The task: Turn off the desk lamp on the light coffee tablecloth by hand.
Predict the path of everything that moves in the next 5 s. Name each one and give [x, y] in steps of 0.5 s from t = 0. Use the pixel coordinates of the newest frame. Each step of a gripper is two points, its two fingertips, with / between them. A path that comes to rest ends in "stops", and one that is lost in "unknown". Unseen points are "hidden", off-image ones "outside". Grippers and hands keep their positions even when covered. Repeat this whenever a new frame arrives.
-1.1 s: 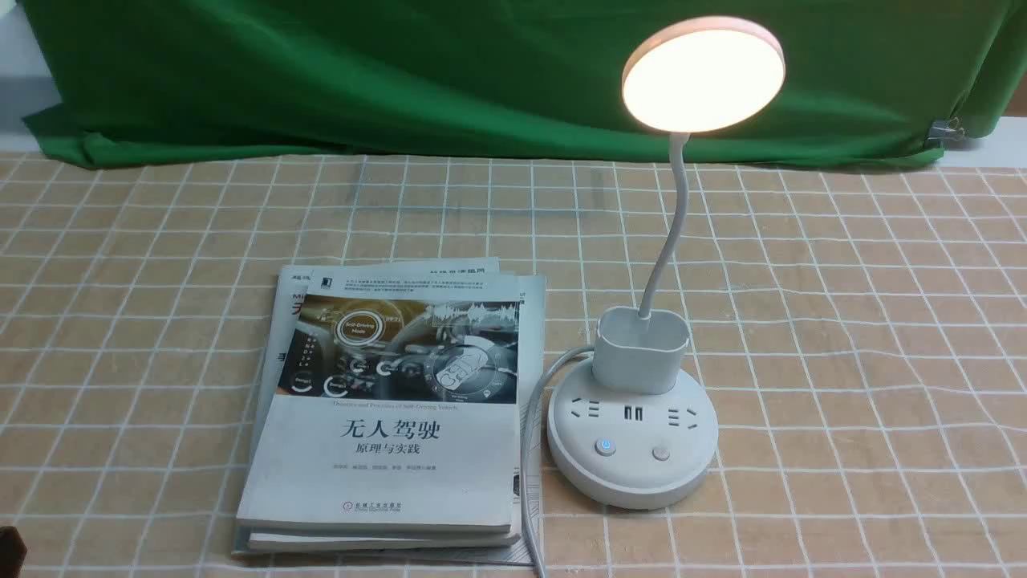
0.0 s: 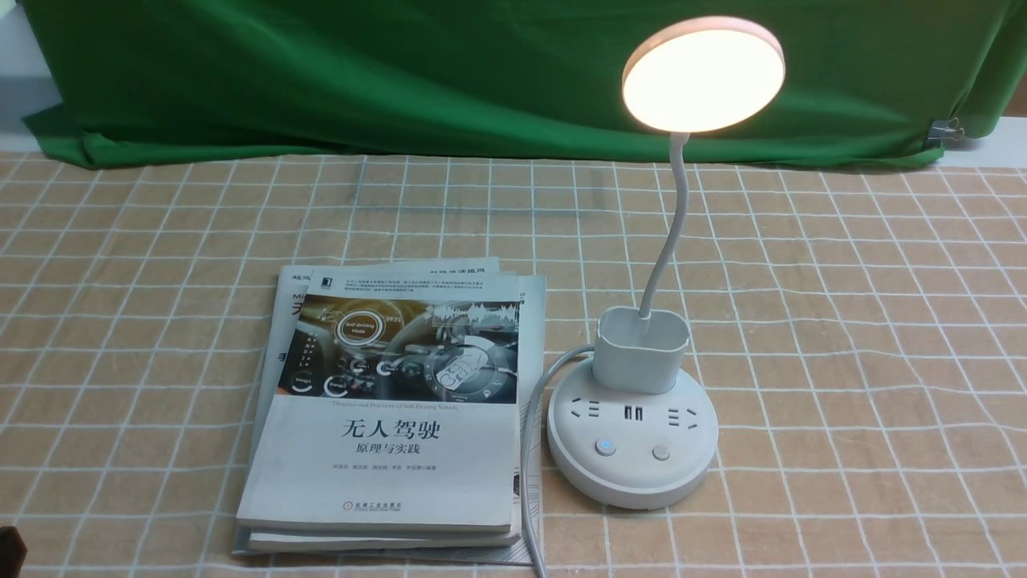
robot's right gripper: outside outside outside outside [720, 461]/[723, 459] [660, 437]/[663, 435] [655, 449]/[659, 447] [657, 452]/[660, 450] [655, 436]/[658, 434] [651, 445]/[655, 443] [689, 432]/[693, 430]

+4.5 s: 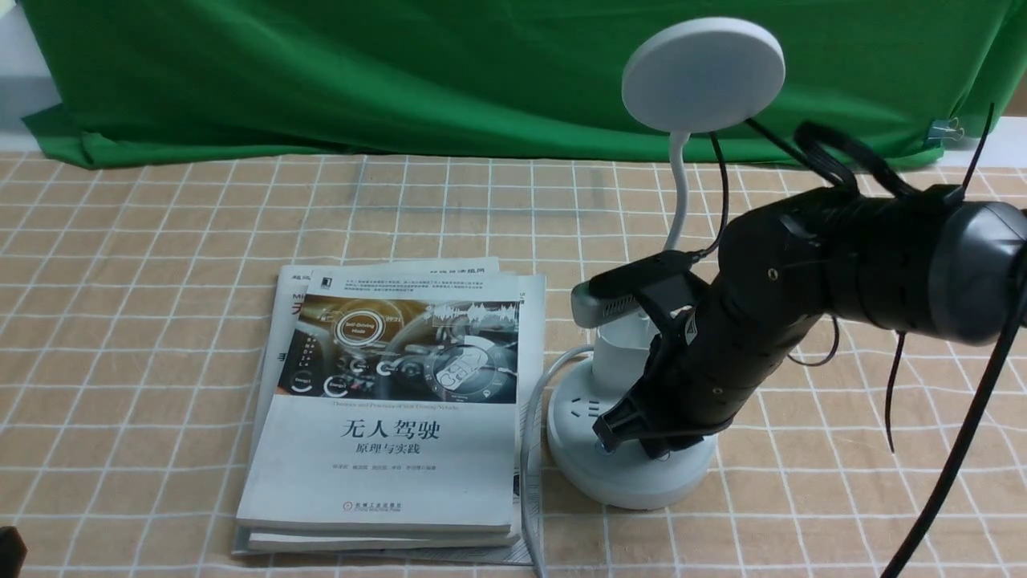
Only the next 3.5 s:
robot's right gripper: [651, 444]/[654, 443] [703, 439]/[707, 437] [817, 482]/[825, 477] [926, 418]/[930, 416] outside outside stops

